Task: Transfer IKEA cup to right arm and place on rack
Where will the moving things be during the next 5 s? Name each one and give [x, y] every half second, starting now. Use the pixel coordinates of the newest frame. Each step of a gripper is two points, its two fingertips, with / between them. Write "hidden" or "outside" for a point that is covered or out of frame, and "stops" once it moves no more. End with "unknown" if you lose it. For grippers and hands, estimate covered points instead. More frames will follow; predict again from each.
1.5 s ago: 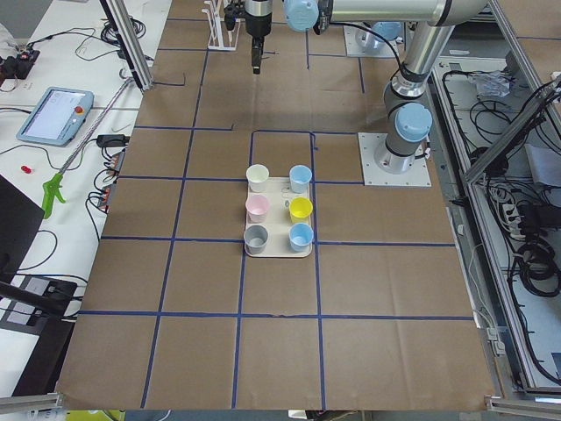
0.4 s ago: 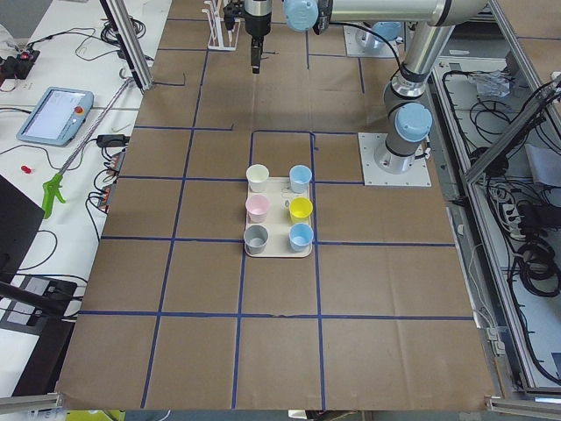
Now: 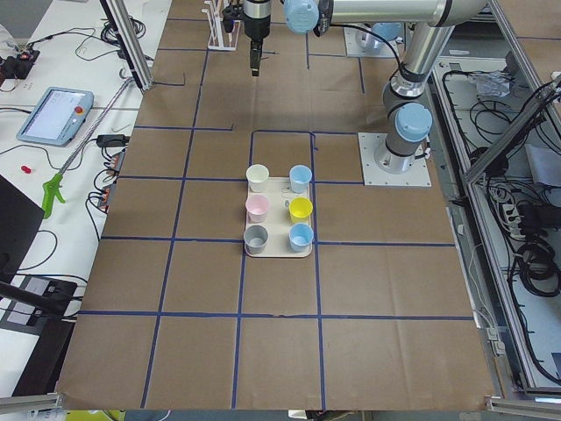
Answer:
cream cup: [258, 177] [258, 177] [258, 177] [258, 177] [258, 177] [258, 178] [258, 178] [257, 178] [256, 179] [246, 162] [225, 121]
robot's left gripper: [255, 77]/[258, 60] [251, 99]/[254, 81] [256, 132]/[259, 111] [258, 154]/[260, 134] [260, 167]/[262, 147] [260, 174]/[261, 154] [261, 178]/[262, 158] [261, 177]/[262, 165] [257, 170]/[257, 169] [247, 151]/[247, 150] [226, 109]/[226, 108]
robot's right gripper: outside outside outside outside outside outside outside outside outside/[249, 1] outside/[252, 5] outside/[256, 8]

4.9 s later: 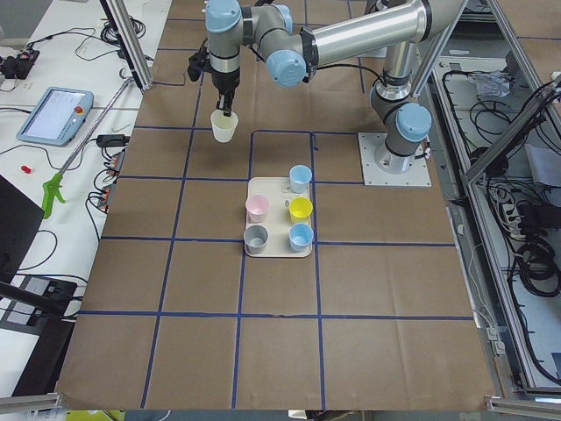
cream cup: [224, 125] [226, 93] [228, 60] [231, 27] [243, 22] stops
robot's left gripper: [228, 115]/[228, 115] [215, 63]/[215, 62] [221, 30]/[221, 29] [242, 24]/[242, 23] [254, 19]/[254, 19] stops
robot's right gripper: outside/[256, 7] outside/[257, 6] outside/[256, 4] outside/[255, 1] outside/[261, 11] outside/[265, 17] outside/[262, 19] [245, 2]/[257, 22] [239, 7]/[252, 27] [235, 8]/[249, 28] [234, 11]/[248, 30]

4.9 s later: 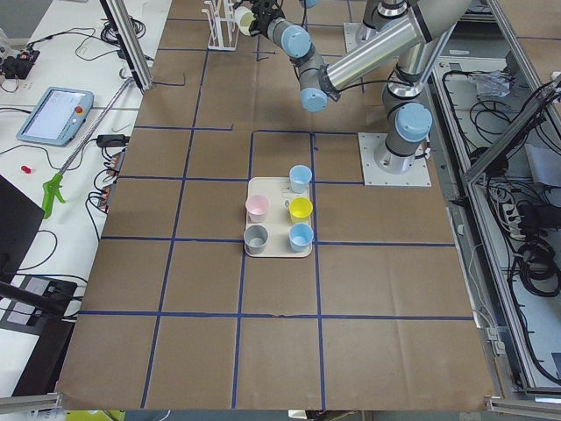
cream cup: [245, 20] [245, 20] [245, 20] [243, 19] [236, 15] [228, 11] hidden hidden hidden hidden [206, 6]
robot's left gripper: [256, 17]/[256, 17] [256, 17]/[256, 17] [256, 17]/[256, 17] [254, 17]/[257, 15] [247, 23]/[265, 9] [240, 38]/[257, 20] [227, 66]/[237, 45] [222, 78]/[225, 56] [242, 79]/[241, 60] [263, 77]/[262, 59] [277, 94]/[278, 75]
robot's right gripper: [234, 10]/[248, 30] [233, 10]/[246, 30] [234, 14]/[244, 29] [234, 15]/[244, 29] [233, 14]/[243, 28] [221, 6]/[229, 20] outside/[210, 4] outside outside outside [194, 1]/outside

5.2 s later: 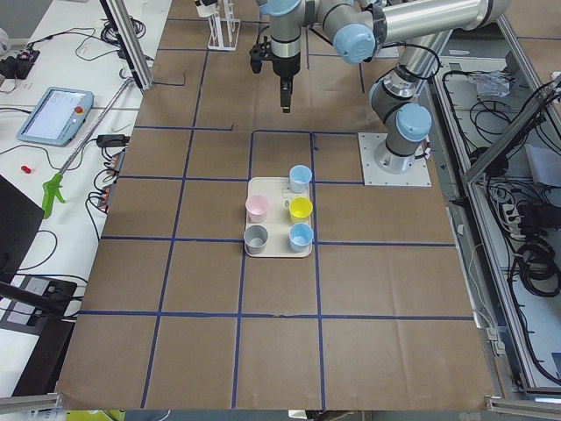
cream cup: [206, 6] [206, 10] [206, 14] stops
light blue cup: [300, 178] [300, 178] [300, 179] [300, 179] [299, 180] [299, 181] [298, 181] [284, 165] [260, 130] [226, 80] [223, 56]
robot's left gripper: [286, 112]/[288, 92] [304, 140]/[305, 120] [306, 155]/[307, 136] [300, 168]/[301, 149] [299, 179]/[299, 159] [300, 179]/[300, 163] [299, 172]/[299, 171] [290, 160]/[290, 159] [257, 127]/[257, 126] [227, 75]/[228, 74] [223, 19]/[224, 18]
robot's right gripper: [197, 4]/outside [198, 6]/outside [197, 1]/outside outside outside outside outside/[239, 10] outside/[244, 13] outside/[245, 14] outside/[246, 17] [242, 2]/[252, 23]

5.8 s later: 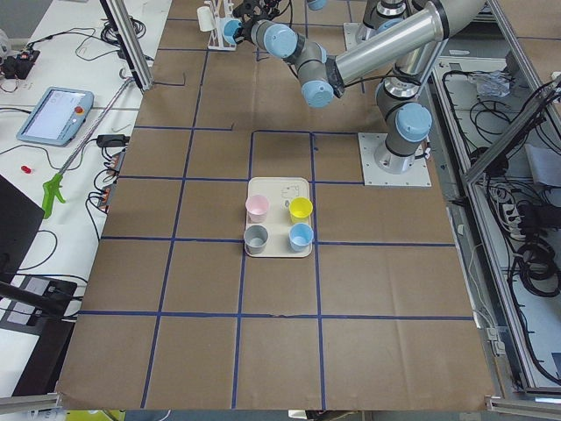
light blue cup: [234, 31] [246, 31] [248, 31] [249, 30] [251, 29] [251, 29] [251, 29] [250, 29] [249, 28] [248, 27] hidden
robot's left gripper: [241, 25]/[241, 25] [257, 28]/[257, 28] [261, 28]/[261, 28] [262, 26]/[262, 26] [262, 26]/[262, 26] [262, 26]/[262, 26] [262, 26]/[262, 25] [261, 26]/[262, 25] [255, 29]/[265, 22] [246, 40]/[265, 25] [233, 63]/[248, 43]
robot's right gripper: [244, 1]/[254, 23] [242, 1]/[253, 23] [244, 11]/[256, 31] [243, 13]/[256, 33] [241, 15]/[255, 35] [239, 17]/[252, 37] [239, 19]/[251, 38] [240, 23]/[250, 37] [240, 23]/[250, 37] [238, 23]/[248, 37] [222, 8]/[231, 22]

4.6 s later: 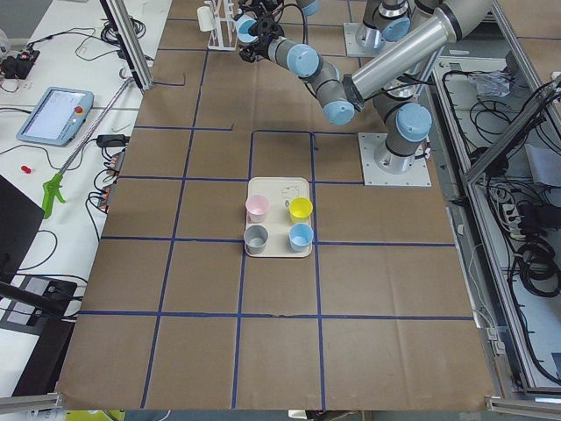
light blue cup: [247, 27] hidden hidden hidden hidden hidden hidden hidden [211, 1] stops
robot's left gripper: [242, 46]/[261, 29] [229, 70]/[242, 48] [221, 88]/[225, 64] [233, 89]/[233, 69] [257, 75]/[256, 57] [261, 71]/[260, 53] [260, 72]/[259, 54] stops
robot's right gripper: [236, 22]/[245, 36] [218, 1]/[226, 15] outside outside outside outside outside outside outside outside outside

